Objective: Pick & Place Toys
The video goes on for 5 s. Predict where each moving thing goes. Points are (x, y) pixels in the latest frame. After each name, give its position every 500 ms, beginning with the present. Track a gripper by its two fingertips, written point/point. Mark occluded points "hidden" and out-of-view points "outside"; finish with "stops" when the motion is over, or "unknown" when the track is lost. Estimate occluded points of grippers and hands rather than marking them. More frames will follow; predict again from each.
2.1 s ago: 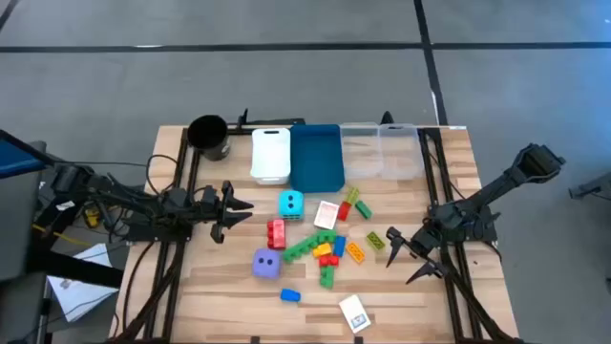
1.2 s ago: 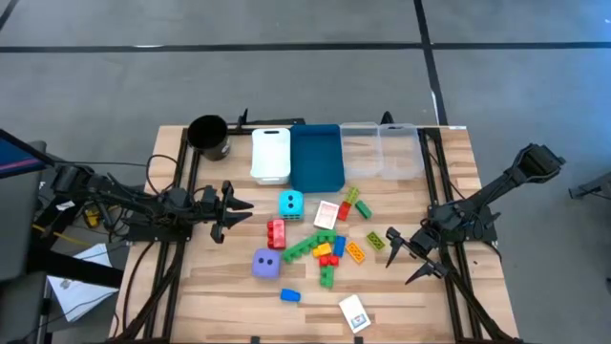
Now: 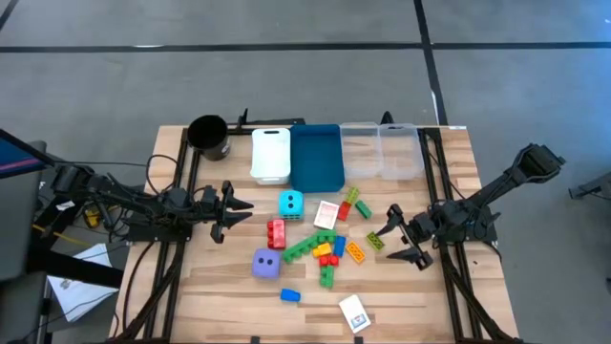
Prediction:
lime green flat brick: (375, 241) (375, 241) (375, 241) (375, 241) (375, 241) (375, 241) (375, 241) (376, 240) (375, 221) (373, 194) (378, 159)
robot's left gripper: (254, 206)/(253, 213) (253, 205)/(252, 212) (253, 202)/(252, 209) (253, 199)/(253, 206) (253, 200)/(253, 206) (254, 201)/(253, 208) (254, 201)/(253, 208) (254, 201)/(254, 208) (255, 203)/(255, 209) (251, 194)/(251, 200) (245, 179)/(246, 185)
robot's right gripper: (387, 258)/(375, 237) (378, 249)/(370, 228) (370, 242)/(367, 224) (349, 252)/(348, 232) (352, 236)/(362, 223) (369, 243)/(381, 232) (374, 248)/(386, 237) (376, 244)/(386, 237) (375, 229)/(381, 224) (371, 197)/(378, 193) (378, 161)/(386, 158)

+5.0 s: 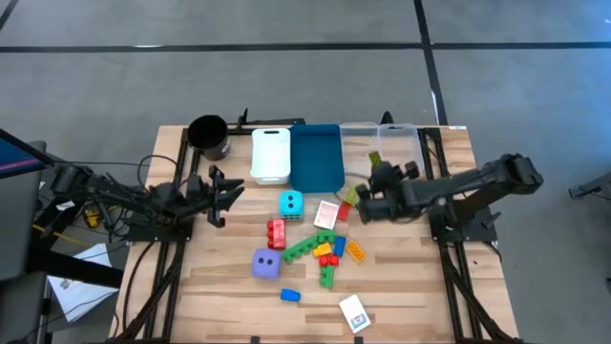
lime green flat brick: (376, 161) (401, 135) (402, 146) (400, 161) (399, 170) stops
robot's left gripper: (245, 180)/(245, 186) (251, 176)/(252, 182) (252, 178)/(253, 184) stops
robot's right gripper: (375, 164)/(383, 160) (400, 139)/(410, 137) (400, 137)/(416, 134) (370, 186)/(384, 177) (365, 215)/(379, 206) (367, 217)/(380, 208) (370, 228)/(381, 217) (367, 218)/(378, 208) (366, 217)/(378, 208) (365, 213)/(377, 205) (367, 208)/(373, 204)

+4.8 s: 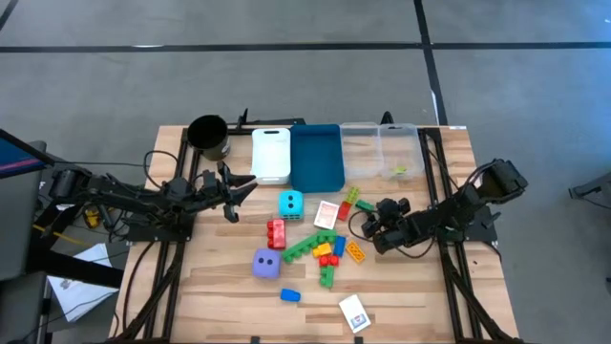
dark green flat brick: (366, 206) (365, 201) (347, 196) (376, 160) (385, 160) (393, 160) (398, 160) stops
robot's left gripper: (256, 176)/(258, 183) (256, 176)/(258, 183) (256, 176)/(258, 183) (258, 178)/(259, 184) (257, 178)/(259, 184) (257, 178)/(259, 184) (257, 178)/(259, 184) (258, 178)/(259, 184) (258, 178)/(259, 184) (258, 179)/(260, 186) (262, 196)/(262, 198)
robot's right gripper: (366, 210)/(376, 204) (368, 206)/(370, 205) (349, 200)/(352, 197) (382, 166)/(386, 165) (405, 164)/(409, 163) (397, 163)/(410, 162) (370, 176)/(383, 169) (346, 211)/(353, 199) (346, 235)/(354, 225) (342, 233)/(349, 220) (327, 224)/(334, 211)

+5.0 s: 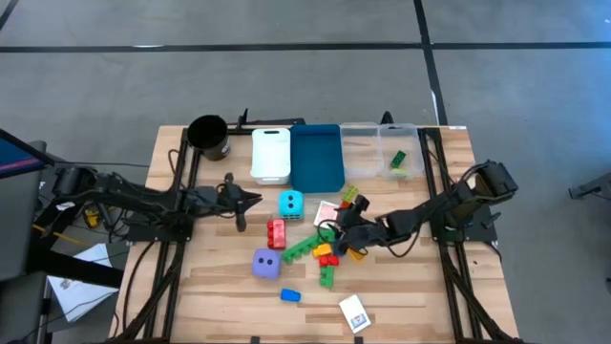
cyan foam die: (291, 204) (291, 204) (295, 206) (304, 214) (311, 223) (312, 223) (313, 222) (309, 221) stops
orange flat brick: (355, 252) (355, 252) (355, 252) (356, 252) (360, 254) (361, 254) (361, 254) (366, 257) stops
robot's left gripper: (262, 196)/(262, 198) (265, 194)/(265, 194) (281, 196)/(281, 196) (298, 204)/(298, 204) (299, 215)/(299, 215) (298, 215)/(298, 215) (292, 215)/(293, 216) (284, 204)/(285, 209) (271, 203)/(272, 207) (273, 200)/(274, 205) (273, 198)/(274, 203)
robot's right gripper: (327, 224)/(334, 211) (326, 216)/(334, 204) (322, 219)/(330, 206) (322, 231)/(328, 217) (323, 231)/(329, 217) (324, 233)/(329, 219) (327, 227)/(333, 211) (335, 234)/(340, 213) (340, 231)/(344, 210) (331, 228)/(332, 208) (316, 231)/(317, 211)

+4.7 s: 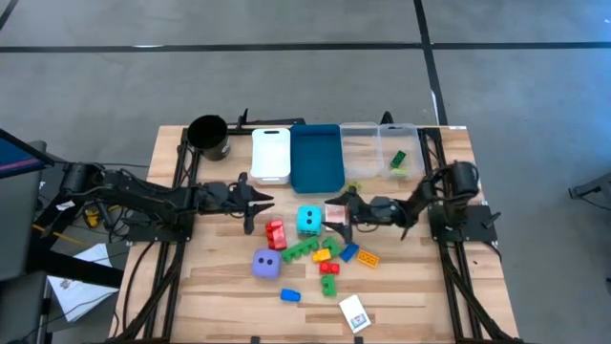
cyan foam die: (308, 221) (308, 222) (307, 223) (306, 225) (303, 229) (300, 231) (299, 232) (298, 234) (296, 238) stops
small yellow block: (322, 255) (322, 255) (322, 256) (322, 256) (323, 258) (323, 261) (323, 263) (324, 265) stops
robot's left gripper: (274, 198)/(275, 203) (273, 196)/(274, 201) (272, 196)/(273, 201) (276, 202)/(276, 206) (278, 204)/(279, 209) (277, 196)/(278, 201) (276, 194)/(278, 198) (276, 195)/(278, 199) (278, 201)/(278, 206) (277, 215)/(277, 219) (277, 230)/(277, 230)
robot's right gripper: (321, 224)/(323, 205) (315, 232)/(315, 212) (315, 234)/(316, 213) (317, 240)/(318, 219) (318, 243)/(318, 223) (318, 258)/(313, 239) (318, 255)/(314, 238) (316, 242)/(316, 224) (309, 248)/(308, 229) (304, 245)/(304, 226) (304, 244)/(304, 225)

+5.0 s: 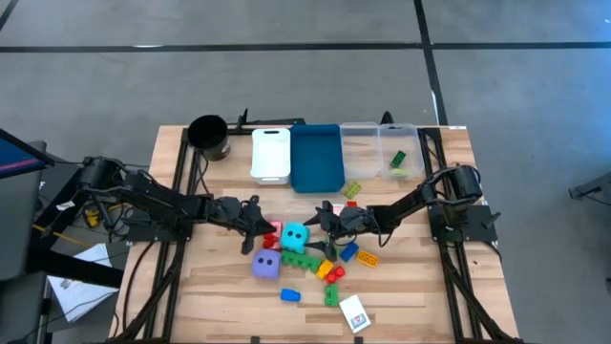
cyan foam die: (295, 238) (295, 238) (296, 239) (297, 239) (299, 241) (298, 235) (295, 223) stops
robot's left gripper: (277, 230)/(277, 230) (278, 240)/(278, 240) (283, 244)/(283, 244) (284, 243)/(284, 243) (285, 242)/(285, 242) (285, 233)/(285, 234) (281, 220)/(281, 220) stops
robot's right gripper: (304, 244)/(304, 225) (303, 241)/(304, 222) (304, 245)/(304, 226) (304, 244)/(304, 225) (308, 252)/(305, 228) (307, 247)/(305, 224) (308, 231)/(311, 210) (305, 234)/(307, 213) (303, 236)/(304, 214) (304, 232)/(309, 210) (302, 235)/(310, 212)

